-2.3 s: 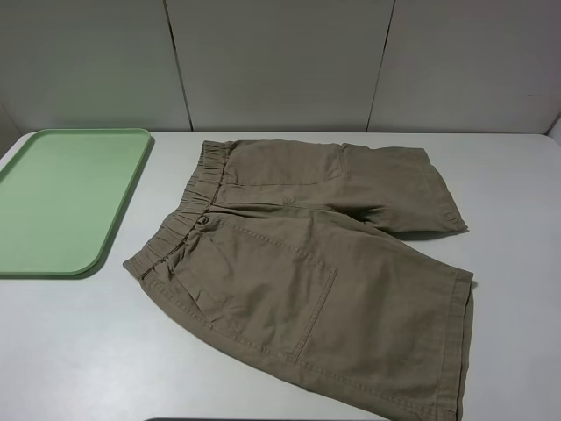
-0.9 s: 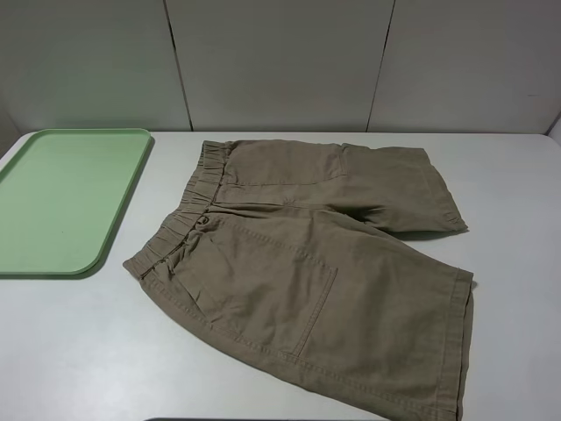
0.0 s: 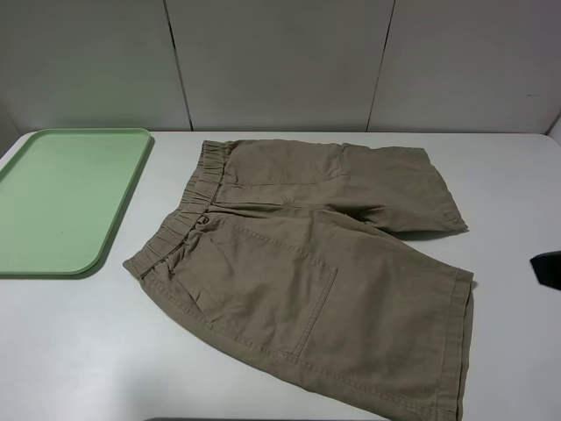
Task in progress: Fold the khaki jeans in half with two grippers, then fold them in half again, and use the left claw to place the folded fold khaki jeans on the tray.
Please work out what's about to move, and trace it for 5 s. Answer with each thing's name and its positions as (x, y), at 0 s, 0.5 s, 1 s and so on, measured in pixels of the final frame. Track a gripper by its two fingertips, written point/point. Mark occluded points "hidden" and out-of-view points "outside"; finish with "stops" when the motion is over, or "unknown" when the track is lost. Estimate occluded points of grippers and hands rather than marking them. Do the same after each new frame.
left gripper: outside (59, 343)/(77, 241) (100, 325)/(119, 240) (133, 319)/(155, 251) (133, 323)/(167, 258) (139, 318)/(170, 255) (145, 315)/(173, 254) (150, 311)/(173, 256) (152, 302)/(167, 267) (155, 293)/(162, 278) (146, 279)/(149, 274)
right gripper: (531, 261)/(559, 197) (472, 364)/(503, 276) (441, 412)/(462, 321) (419, 408)/(446, 324) (394, 418)/(410, 344) (390, 419)/(399, 358) (380, 419)/(392, 358) (374, 415)/(387, 360) (376, 404)/(385, 369) (378, 393)/(382, 377) (380, 373)/(381, 367)

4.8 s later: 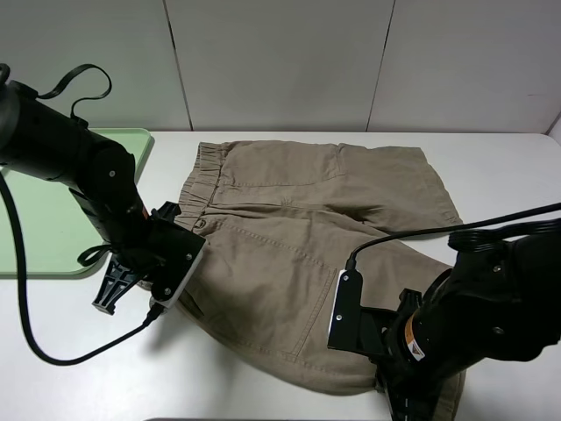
khaki jeans: (323, 263) (318, 258) (308, 249) (307, 240) (311, 230) (311, 217) (299, 215) (294, 214) (292, 214) stops
left gripper: (156, 289)/(159, 283) (135, 269)/(137, 264) (108, 268)/(111, 262) (107, 255)/(110, 249) (114, 229)/(115, 223) (150, 203)/(151, 198) (156, 199)/(157, 193) (160, 204)/(157, 188) (163, 213)/(155, 182) (166, 222)/(153, 177) (164, 225)/(151, 174)
right gripper: (380, 388)/(381, 382) (379, 356)/(381, 350) (398, 312)/(400, 306) (415, 257)/(417, 250) (422, 191)/(424, 185) (404, 140)/(406, 135) (378, 145)/(380, 140) (376, 152)/(374, 144) (383, 159)/(375, 148) (389, 166)/(376, 152) (387, 167)/(373, 153)

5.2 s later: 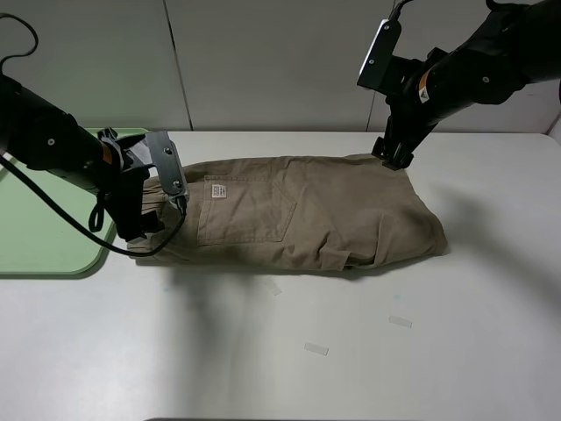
left gripper: (164, 226)/(150, 174) (152, 209)/(129, 156) (103, 156)/(62, 117) (36, 103)/(0, 75) outside outside outside outside outside outside outside
right gripper: (386, 167)/(373, 153) (378, 170)/(373, 158) (364, 181)/(393, 171) (383, 189)/(441, 177) (375, 196)/(430, 187) (370, 199)/(425, 193) (370, 200)/(425, 194) (370, 202)/(425, 196) (369, 202)/(424, 196) (369, 200)/(423, 193) (374, 203)/(426, 194)

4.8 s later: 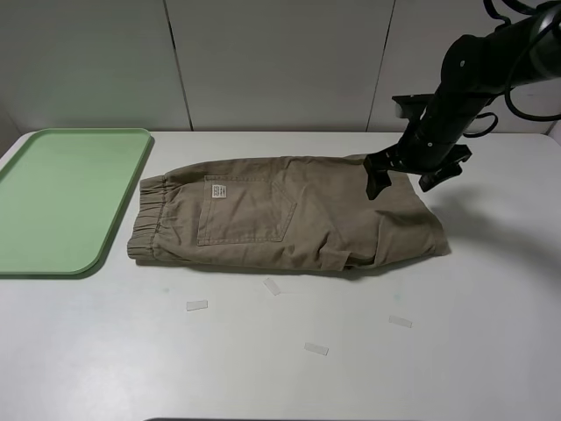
khaki jeans: (289, 213) (289, 213) (289, 213) (292, 213) (308, 213) (349, 212) (399, 209) (433, 193) (410, 202) (371, 217) (363, 213)
right gripper: (370, 199)/(423, 191) (378, 208)/(429, 197) (388, 206)/(437, 199) (393, 206)/(429, 199) (412, 199)/(417, 197) (450, 181)/(456, 179) (500, 159)/(506, 157) (519, 113)/(525, 111) (422, 131)/(428, 129) (354, 161)/(360, 159) (302, 150)/(356, 131)

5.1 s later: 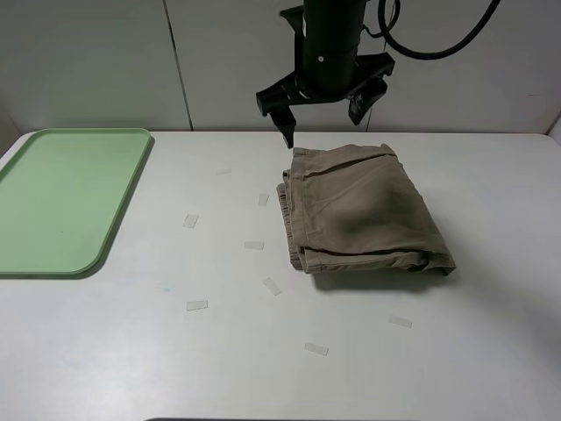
right gripper: (290, 147)/(355, 124) (354, 161)/(429, 142) (418, 176)/(502, 161) (469, 187)/(559, 175) outside outside outside outside outside outside outside

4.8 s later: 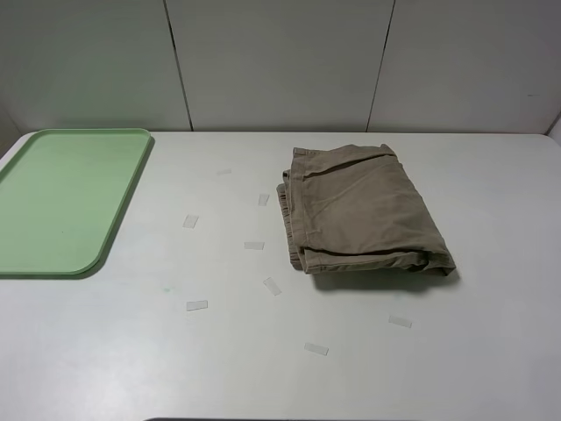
left gripper: outside outside outside outside (204, 187)/(276, 194) (242, 213)/(309, 211) (269, 221)/(332, 214) (282, 224)/(342, 215) (292, 221)/(345, 214) (304, 220)/(332, 216) (314, 220)/(323, 218)

